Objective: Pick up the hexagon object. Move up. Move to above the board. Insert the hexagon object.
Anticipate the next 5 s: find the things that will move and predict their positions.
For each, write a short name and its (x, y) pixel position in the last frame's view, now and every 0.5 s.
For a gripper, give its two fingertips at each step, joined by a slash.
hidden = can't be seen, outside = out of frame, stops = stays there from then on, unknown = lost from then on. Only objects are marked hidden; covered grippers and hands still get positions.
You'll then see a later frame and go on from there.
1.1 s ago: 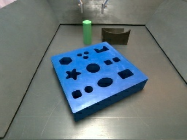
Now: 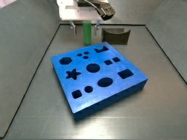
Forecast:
gripper: (94, 35)/(77, 35) (94, 36)/(77, 36) (90, 37)/(82, 37) (89, 37)/(82, 37) (89, 37)/(81, 37) (90, 36)/(82, 36) stops

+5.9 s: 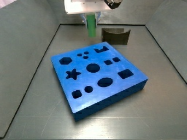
green hexagonal peg: (91, 25) (93, 23) (95, 21) (95, 20) (96, 19) (96, 19) (96, 18) (96, 15) (96, 11) (96, 8) hidden
gripper: (96, 29)/(88, 29) (98, 26)/(90, 27) (99, 25)/(91, 26) (99, 24)/(92, 25) (100, 23)/(92, 24) (100, 22)/(93, 23) (101, 22)/(93, 23) (101, 22)/(93, 23) (101, 22)/(93, 22) (101, 10)/(92, 10) outside

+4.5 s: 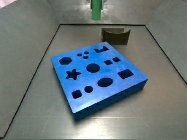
green hexagonal peg: (96, 8) hidden hidden hidden (81, 1) (72, 12) (68, 19) (63, 27) (59, 34) (60, 36) (62, 38)
gripper: (101, 10)/(92, 10) outside outside outside outside (80, 15)/(65, 16) (76, 23)/(62, 24) (70, 34)/(57, 35) (67, 39)/(54, 41) (66, 43)/(54, 45) (69, 43)/(58, 45)

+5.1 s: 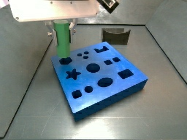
green hexagonal peg: (63, 39) (62, 41) (61, 43) (60, 44) (60, 45) (64, 45) (66, 45) (63, 46) (59, 47) (61, 46) (62, 46)
gripper: (69, 43)/(58, 45) (63, 47)/(51, 49) (67, 47)/(55, 49) (67, 49)/(55, 50) (67, 49)/(55, 51) (68, 49)/(56, 51) (75, 49)/(64, 51) (68, 50)/(56, 53) (69, 50)/(57, 52) (67, 50)/(56, 52) (69, 50)/(57, 52)

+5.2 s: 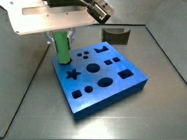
green hexagonal peg: (62, 46) (61, 47) (61, 47) (61, 47) (64, 47) (65, 47) (65, 48) (66, 48) (70, 48) (72, 49) (71, 50)
blue board with shaped holes: (96, 75) (96, 75) (96, 75) (96, 75) (94, 74) (94, 73) (94, 72) (96, 72) (100, 73) (103, 73) (102, 72)
gripper: (69, 50)/(57, 53) (68, 51)/(56, 53) (68, 50)/(56, 53) (68, 51)/(56, 54) (71, 50)/(60, 52) (71, 51)/(60, 52) (71, 52)/(61, 54) (71, 53)/(60, 55) (77, 51)/(67, 54) (77, 52)/(68, 55) (76, 53)/(66, 56)

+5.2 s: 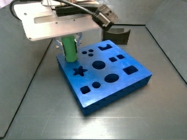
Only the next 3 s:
blue board with shaped holes: (101, 72) (98, 75) (99, 75) stops

